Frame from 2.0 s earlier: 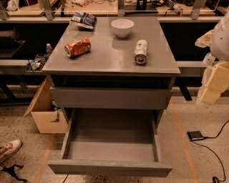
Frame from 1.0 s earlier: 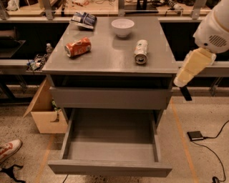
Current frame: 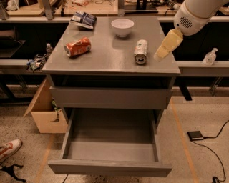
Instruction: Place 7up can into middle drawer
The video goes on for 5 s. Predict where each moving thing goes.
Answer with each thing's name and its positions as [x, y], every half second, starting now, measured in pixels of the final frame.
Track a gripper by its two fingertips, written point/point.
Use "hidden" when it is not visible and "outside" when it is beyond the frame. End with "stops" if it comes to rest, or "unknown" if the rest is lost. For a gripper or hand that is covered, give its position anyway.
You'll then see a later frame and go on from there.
white and green 7up can: [141, 52] [141, 52] [141, 52] [141, 52] [141, 52] [141, 52] [142, 52] [143, 47] [140, 43] [139, 39] [141, 41]
robot gripper with yellow fingers: [156, 59]/[175, 46] [142, 55]/[167, 43] [127, 51]/[164, 40] [122, 51]/[162, 39] [120, 52]/[160, 41] [123, 54]/[157, 47] [133, 59]/[151, 55] [135, 55]/[152, 49] [135, 50]/[148, 43] [136, 47]/[147, 39] [137, 50]/[146, 41]

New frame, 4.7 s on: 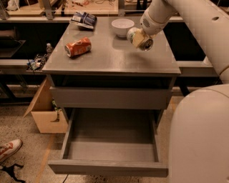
white and green 7up can: [140, 39] [141, 43] [132, 58] [122, 74] [117, 81] [104, 102] [99, 112] [97, 118] [96, 123] [94, 130] [92, 133]
robot gripper with yellow fingers: [136, 47]/[147, 39] [138, 52]/[146, 42] [131, 68]/[137, 57] [123, 85]/[128, 73] [118, 92]/[123, 80] [107, 112]/[110, 101] [102, 122]/[105, 112] [100, 128]/[103, 118] [98, 132]/[102, 122] [95, 139]/[99, 130] [93, 143]/[98, 134]

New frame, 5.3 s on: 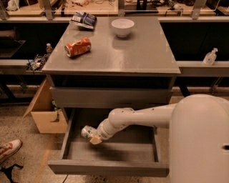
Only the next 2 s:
white and green 7up can: [92, 134] [92, 134] [92, 135] [94, 144] [97, 153]
robot gripper with yellow fingers: [92, 143]/[98, 135] [93, 144]/[98, 135] [93, 144]/[98, 136] [92, 147]/[100, 134] [91, 150]/[102, 133]

